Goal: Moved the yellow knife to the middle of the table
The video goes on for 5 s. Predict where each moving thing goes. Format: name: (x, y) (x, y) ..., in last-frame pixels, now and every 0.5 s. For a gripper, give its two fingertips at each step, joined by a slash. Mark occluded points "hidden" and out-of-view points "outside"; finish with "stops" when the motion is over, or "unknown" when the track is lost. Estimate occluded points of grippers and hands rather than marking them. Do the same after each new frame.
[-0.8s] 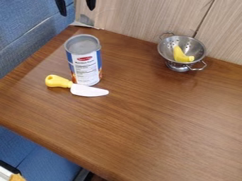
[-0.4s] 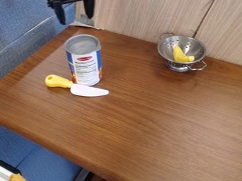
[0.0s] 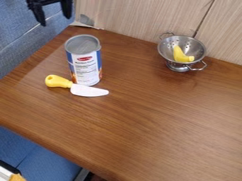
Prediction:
toy knife with yellow handle: (77, 87) (77, 87) (77, 87) (77, 87) (77, 88) (75, 88) (69, 90) (55, 83) (72, 91) (88, 99) (112, 113)
blue and white can with gray lid: (84, 60) (84, 60) (84, 60) (84, 60) (92, 60) (97, 60) (98, 60) (98, 60) hidden hidden (98, 60)
black robot gripper: (44, 26)/(68, 18) (31, 47)/(56, 39) (23, 66)/(47, 56) (35, 86)/(58, 73) (47, 94)/(70, 80) (57, 92)/(72, 82) (60, 88)/(69, 83) (46, 80)/(56, 74) (64, 83)/(77, 79) (83, 86)/(97, 84) (109, 98)/(124, 99)

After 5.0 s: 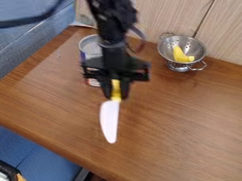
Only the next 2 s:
toy knife with yellow handle: (112, 113) (135, 107) (143, 105) stops
black robot gripper: (109, 98)/(124, 99) (131, 97)/(145, 98) (136, 94)/(154, 95) (125, 80)/(152, 81) (118, 72)/(151, 73)

